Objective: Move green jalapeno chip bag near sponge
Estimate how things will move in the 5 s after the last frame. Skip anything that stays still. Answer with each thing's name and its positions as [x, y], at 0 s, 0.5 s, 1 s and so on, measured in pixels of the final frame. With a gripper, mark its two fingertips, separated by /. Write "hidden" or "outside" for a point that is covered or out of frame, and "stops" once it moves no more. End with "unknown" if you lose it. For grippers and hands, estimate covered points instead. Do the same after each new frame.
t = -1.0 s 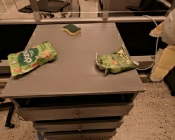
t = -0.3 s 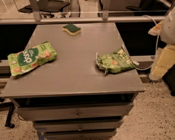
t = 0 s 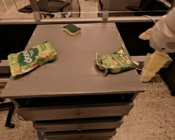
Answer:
crumpled green jalapeno chip bag: [116, 62] [116, 62] [116, 62] [116, 61] [115, 59] [115, 58] [116, 55] [117, 46] [118, 43] [117, 38] [113, 31]
robot gripper: [144, 80]/[139, 37] [131, 77]/[130, 40] [122, 74]/[126, 42] [122, 73]/[126, 45] [121, 68]/[123, 52] [121, 62]/[122, 53] [121, 53]/[121, 50] [123, 44]/[123, 41] [124, 41]/[124, 38] [122, 37]/[122, 34] [118, 30]/[119, 27]

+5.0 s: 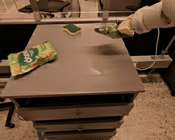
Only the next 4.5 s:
crumpled green jalapeno chip bag: [113, 31] [105, 27] [96, 26] [93, 28] [93, 29] [94, 28] [94, 29] [93, 30] stops
robot gripper: [118, 30]/[119, 27] [110, 25]/[110, 22] [100, 24]/[101, 21] [97, 26]/[97, 23] [97, 28]/[97, 25] [97, 28]/[98, 25] [97, 30]/[99, 21] [97, 33]/[104, 14] [99, 37]/[112, 5] [106, 35]/[121, 3]

